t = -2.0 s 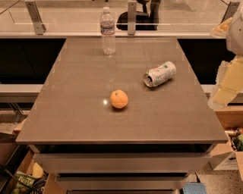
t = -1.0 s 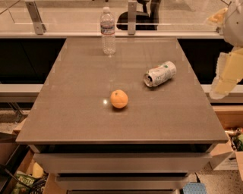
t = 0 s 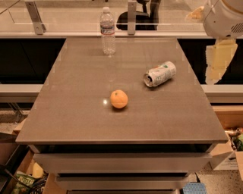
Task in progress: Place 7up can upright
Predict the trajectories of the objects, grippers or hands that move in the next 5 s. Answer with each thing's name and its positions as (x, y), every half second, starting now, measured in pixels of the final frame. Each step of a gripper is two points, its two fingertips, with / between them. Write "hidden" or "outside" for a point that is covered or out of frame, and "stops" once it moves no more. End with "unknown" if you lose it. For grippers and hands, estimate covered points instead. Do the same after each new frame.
robot gripper with yellow fingers: (186, 19)/(210, 83) (186, 16)/(212, 79) (185, 18)/(211, 77) (182, 21)/(210, 75) (174, 27)/(205, 75) (166, 31)/(198, 74) (159, 36)/(193, 75) (156, 39)/(189, 76) (155, 40)/(188, 77) (155, 40)/(188, 77) (153, 41)/(185, 77)

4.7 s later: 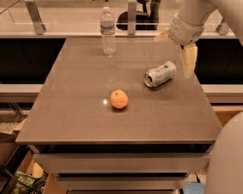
robot gripper with yellow fingers: (154, 40)/(188, 77) (152, 41)/(184, 77) (150, 44)/(182, 78) (150, 50)/(180, 80) (151, 58)/(175, 82) (152, 66)/(170, 84) (153, 68)/(167, 84) (152, 68)/(165, 83) (153, 68)/(165, 82) (153, 67)/(165, 82) (155, 65)/(167, 81)

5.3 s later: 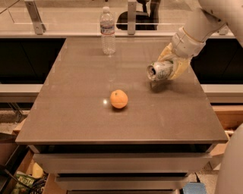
white and green 7up can: (162, 70) (163, 69) (165, 66) (167, 62) (170, 57) (170, 47) (170, 39) (171, 36) (172, 38) (171, 40) (170, 42)
robot gripper with yellow fingers: (157, 64)/(169, 79) (158, 63)/(170, 78) (159, 59)/(171, 76) (162, 55)/(173, 72) (164, 49)/(175, 68) (165, 40)/(172, 60) (166, 33)/(170, 53) (167, 32)/(169, 52) (169, 32)/(168, 54) (169, 34)/(166, 55) (168, 37)/(165, 56)

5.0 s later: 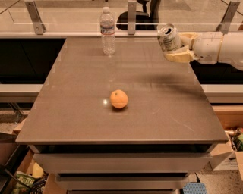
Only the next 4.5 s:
white and green 7up can: (170, 42) (170, 43) (170, 47) (168, 54) (165, 58) (162, 60) (161, 60) stops
robot gripper with yellow fingers: (168, 37)/(165, 56) (168, 39)/(164, 56) (169, 44)/(163, 57) (167, 51)/(161, 63) (166, 56)/(157, 66) (163, 57)/(154, 69) (162, 58)/(152, 69) (161, 57)/(151, 68) (163, 53)/(149, 74) (164, 49)/(147, 79)

